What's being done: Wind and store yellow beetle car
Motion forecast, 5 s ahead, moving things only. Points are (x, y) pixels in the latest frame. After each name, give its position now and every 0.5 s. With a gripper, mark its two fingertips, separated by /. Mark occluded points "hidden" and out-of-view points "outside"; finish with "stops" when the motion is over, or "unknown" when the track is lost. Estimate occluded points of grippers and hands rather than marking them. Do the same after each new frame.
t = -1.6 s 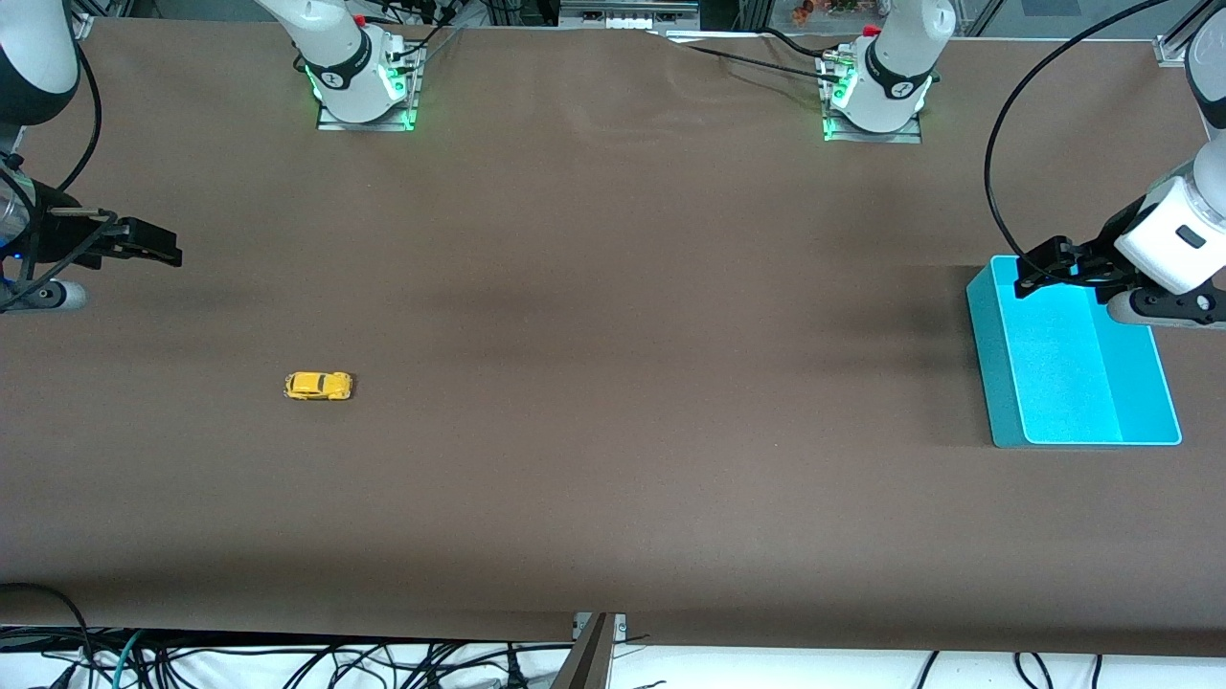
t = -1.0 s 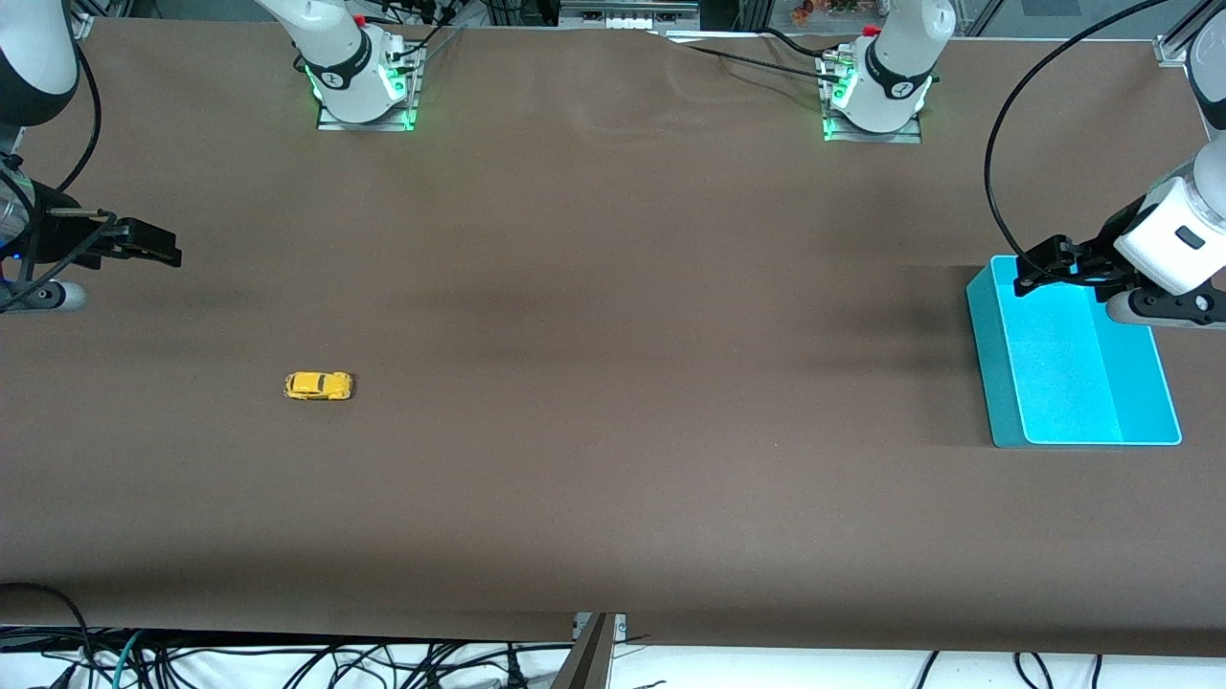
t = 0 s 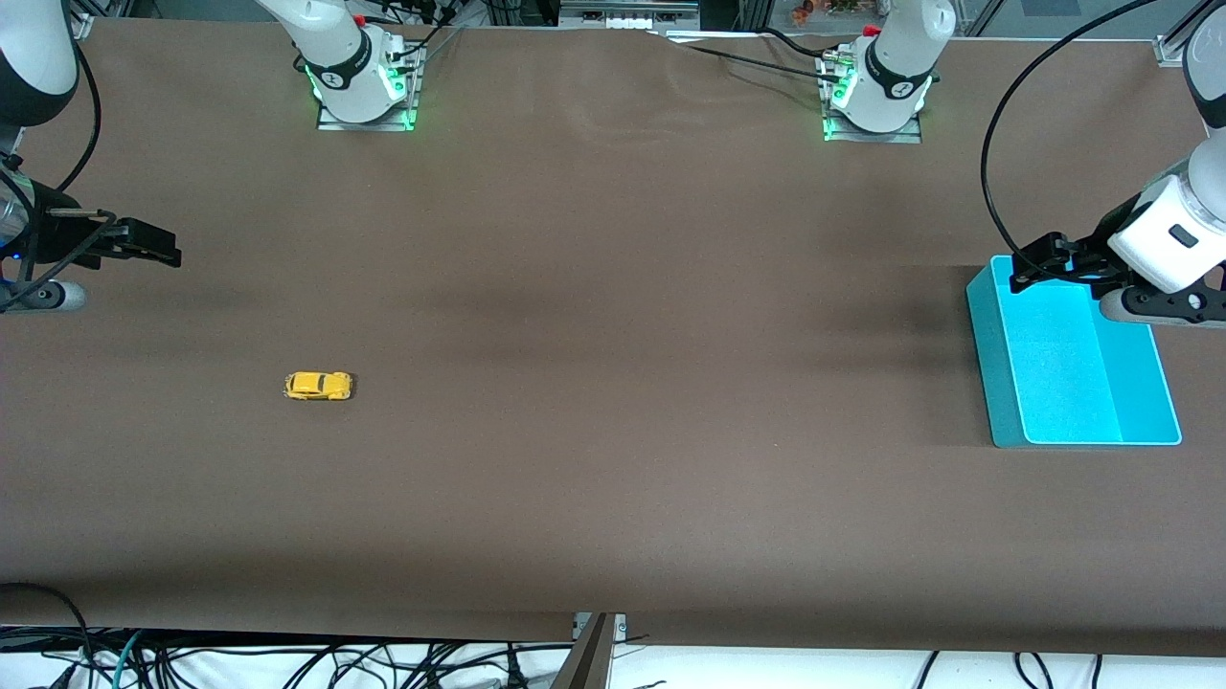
robot's right gripper: (101, 262)/(174, 259) (101, 262)/(174, 259) (101, 262)/(174, 260) (129, 277)/(199, 274) (192, 350)/(249, 325) (231, 387)/(271, 344) (259, 413)/(283, 362) (280, 416)/(298, 367) (294, 413)/(309, 365) stops

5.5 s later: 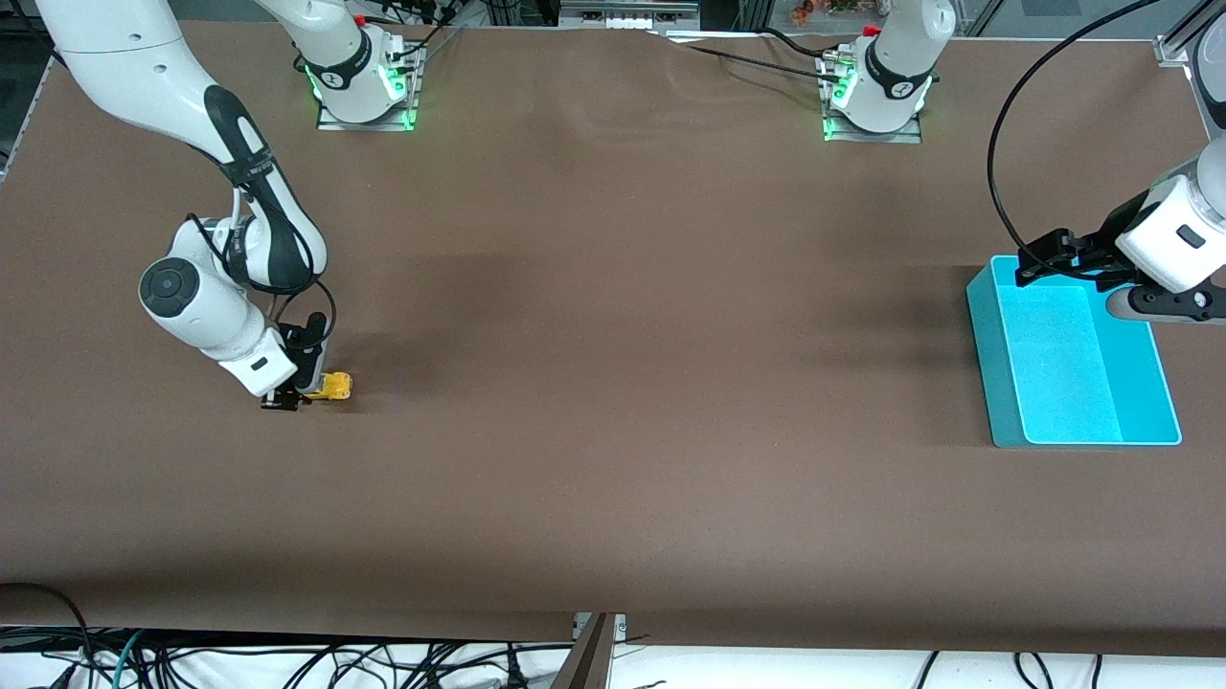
yellow beetle toy car: (318, 387) (318, 388) (318, 389) (312, 389) (299, 389) (281, 387) (263, 385) (249, 383) (240, 383) (270, 382) (413, 380)
robot's right gripper: (304, 402)/(312, 373) (305, 399)/(311, 377) (305, 398)/(310, 377) (298, 398)/(304, 377) (285, 398)/(291, 377) (266, 396)/(272, 375) (248, 394)/(254, 373) (235, 393)/(241, 372) (224, 392)/(229, 371) (220, 400)/(228, 370) (199, 423)/(214, 373)

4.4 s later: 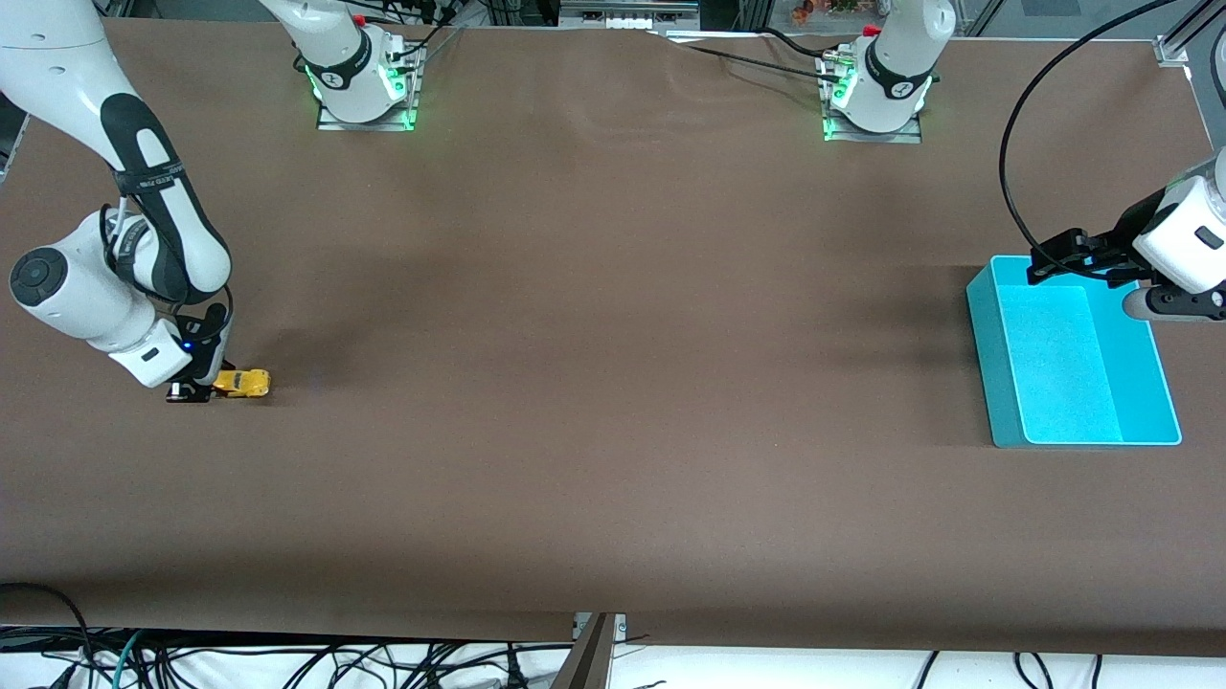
yellow beetle toy car: (238, 383) (381, 381) (524, 379) (664, 377) (727, 375) (732, 375) (732, 375) (732, 375) (732, 375) (735, 375) (779, 370)
robot's left gripper: (1033, 277)/(1106, 279) (1033, 277)/(1106, 279) (1031, 274)/(1105, 276) (1031, 273)/(1104, 276) (984, 278)/(1053, 287) (874, 300)/(932, 330) (772, 339)/(808, 384) (734, 350)/(749, 401) (727, 346)/(734, 396) (730, 346)/(737, 394) (730, 362)/(733, 385)
robot's right gripper: (222, 394)/(228, 371) (199, 423)/(213, 373) (197, 426)/(214, 375) (182, 434)/(208, 380) (173, 422)/(213, 372) (184, 385)/(240, 347) (164, 357)/(229, 325) (100, 321)/(178, 289) (56, 296)/(144, 265) (71, 271)/(157, 256) (95, 255)/(175, 250)

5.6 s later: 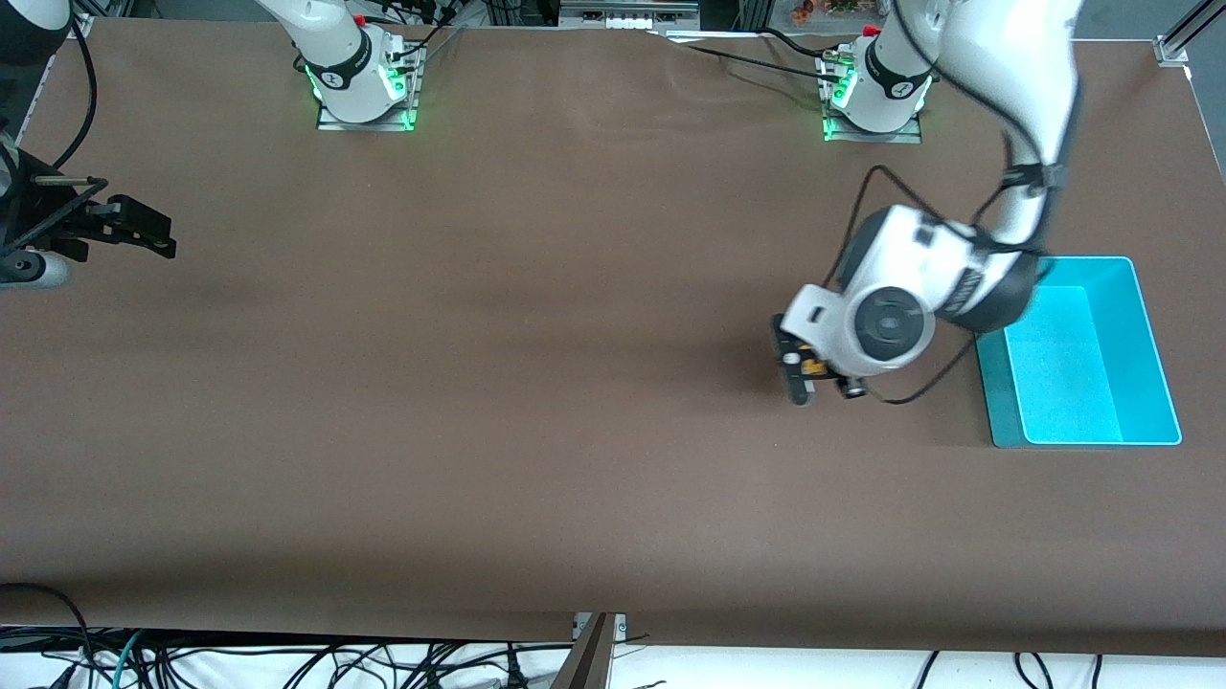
yellow beetle toy car: (830, 364) (929, 355) (1028, 347) (1066, 348) (1048, 352) stops
robot's left gripper: (832, 340)/(840, 366) (997, 320)/(1002, 347) (1080, 317)/(1080, 344) (1071, 338)/(1070, 363) (1058, 336)/(1058, 371) (1086, 313)/(1091, 368) (1081, 281)/(1096, 340) (1012, 258)/(1053, 315) (977, 262)/(1050, 294) (986, 270)/(1062, 276) (992, 267)/(1066, 265)

